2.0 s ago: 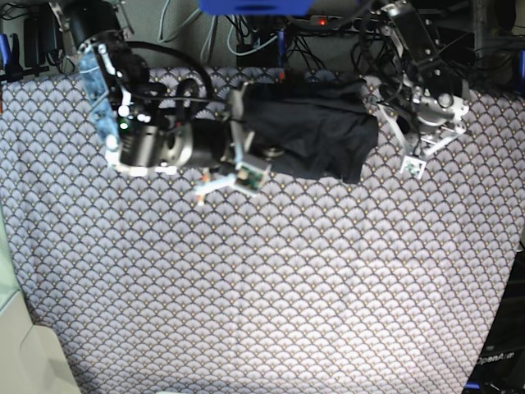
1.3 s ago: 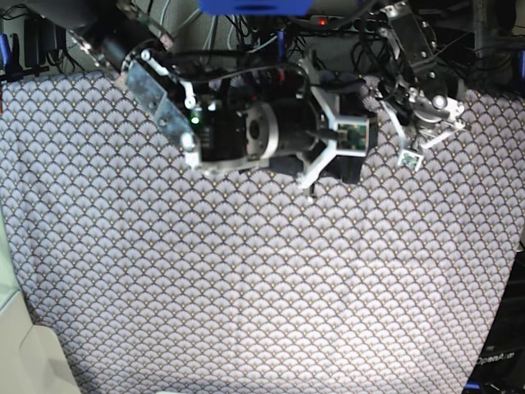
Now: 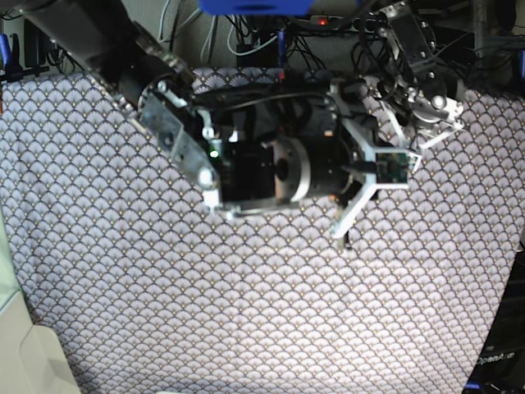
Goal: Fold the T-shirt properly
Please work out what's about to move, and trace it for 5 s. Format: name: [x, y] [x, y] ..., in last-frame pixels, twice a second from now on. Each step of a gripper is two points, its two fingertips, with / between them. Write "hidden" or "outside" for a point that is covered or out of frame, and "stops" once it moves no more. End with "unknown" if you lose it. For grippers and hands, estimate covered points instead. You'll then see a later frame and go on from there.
robot's left gripper: [408, 123]/[408, 123] [408, 123]/[408, 123] [408, 123]/[407, 123] [408, 123]/[407, 123] [408, 123]/[408, 123] [408, 123]/[408, 123] [408, 123]/[407, 123] [408, 123]/[408, 123] [417, 134]/[417, 134] [422, 97]/[422, 97] [439, 51]/[439, 51]
robot's right gripper: [401, 159]/[401, 161] [410, 161]/[410, 163] [409, 161]/[409, 163] [409, 161]/[409, 163] [409, 160]/[409, 162] [409, 160]/[409, 162] [392, 161]/[392, 163] [387, 167]/[387, 169] [268, 209]/[267, 211] [125, 165]/[124, 167] [101, 83]/[100, 84]

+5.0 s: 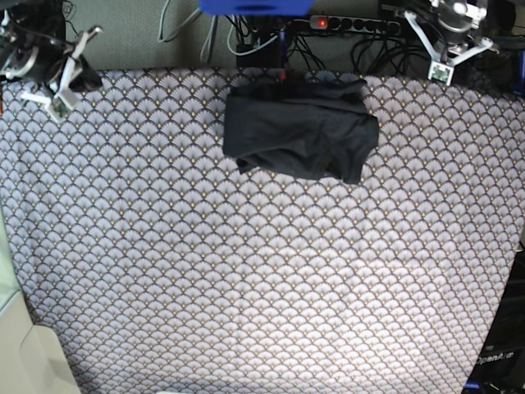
black T-shirt: [300, 130] [300, 130] [300, 130] [300, 130] [300, 130] [288, 133] [267, 140] [247, 146] [241, 148] [238, 149] [236, 146]
robot's left gripper: [439, 51]/[439, 51] [407, 25]/[407, 25] [416, 37]/[416, 36] [380, 56]/[379, 56] [333, 73]/[333, 73] [355, 105]/[354, 105] [339, 130]/[339, 130] [294, 144]/[293, 144] [296, 147]/[296, 147] [289, 167]/[289, 167] [266, 180]/[266, 180]
robot's right gripper: [101, 83]/[100, 84] [97, 51]/[96, 52] [101, 48]/[100, 49] [101, 94]/[99, 95] [113, 133]/[112, 133] [112, 139]/[111, 140] [102, 133]/[101, 134] [136, 136]/[135, 137] [155, 171]/[154, 172] [185, 123]/[184, 124] [204, 98]/[203, 99]

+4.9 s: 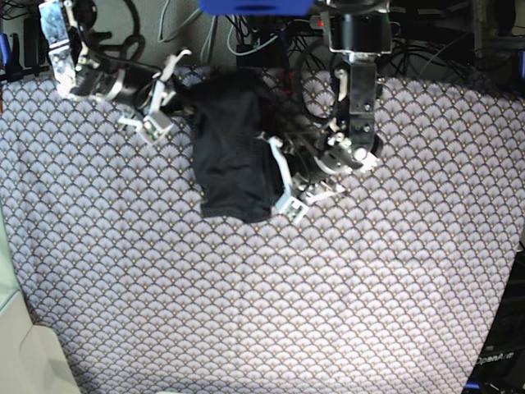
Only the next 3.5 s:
robot's left gripper: [269, 180]/[269, 180] [264, 183]/[264, 182] [322, 157]/[322, 157] [357, 64]/[356, 64] [323, 7]/[323, 7] [309, 5]/[309, 5] [350, 23]/[350, 23] [347, 27]/[347, 27]
robot's right gripper: [203, 107]/[202, 107] [198, 96]/[198, 97] [134, 98]/[133, 99] [84, 49]/[83, 49] [110, 18]/[109, 18] [138, 3]/[137, 3] [149, 7]/[148, 7] [158, 12]/[157, 12]

